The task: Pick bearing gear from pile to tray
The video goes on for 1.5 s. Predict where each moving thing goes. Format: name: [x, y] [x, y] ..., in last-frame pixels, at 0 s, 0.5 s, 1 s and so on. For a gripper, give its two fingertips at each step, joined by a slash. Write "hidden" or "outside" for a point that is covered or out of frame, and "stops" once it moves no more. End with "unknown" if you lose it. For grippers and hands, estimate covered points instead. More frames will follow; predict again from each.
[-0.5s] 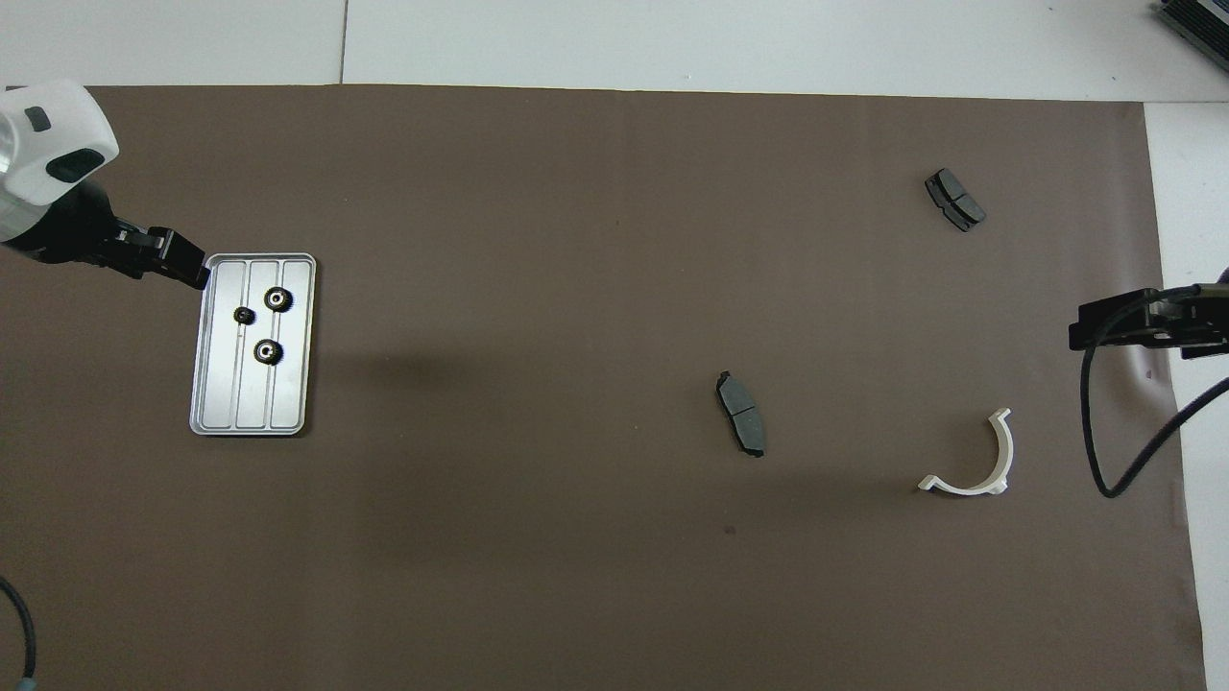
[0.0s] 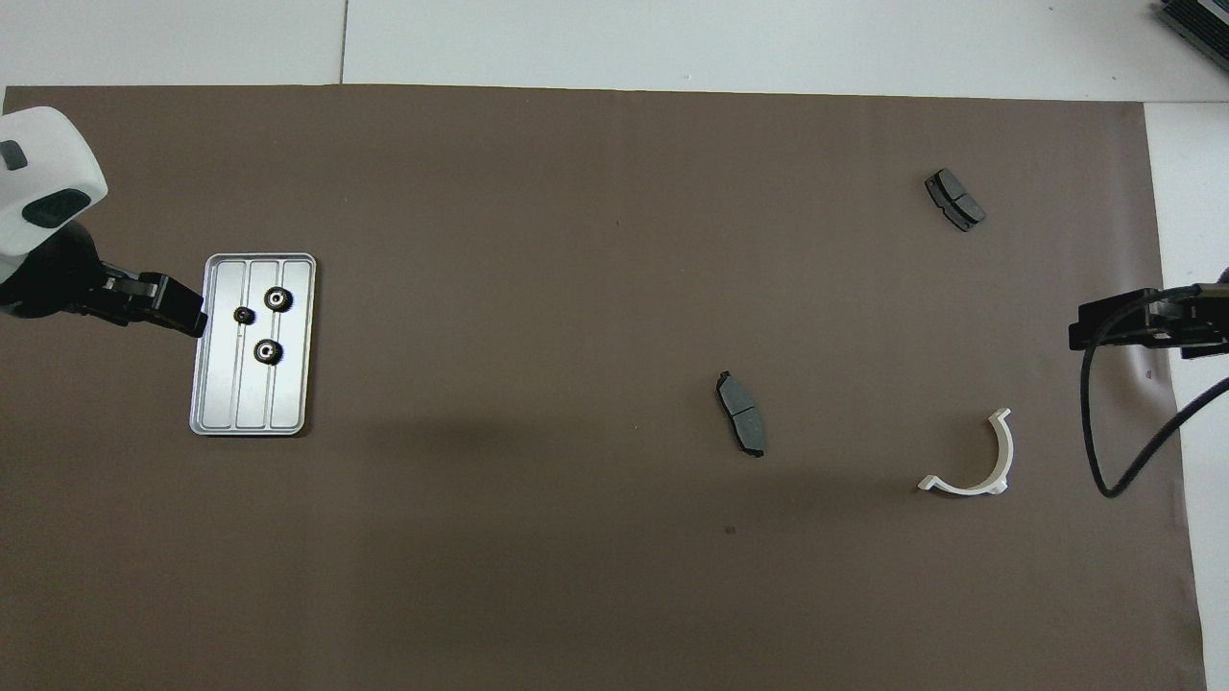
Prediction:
robot's left gripper: [194, 322]/[123, 312] [189, 306]/[91, 295] [185, 284]/[86, 273] [184, 282]/[85, 270]

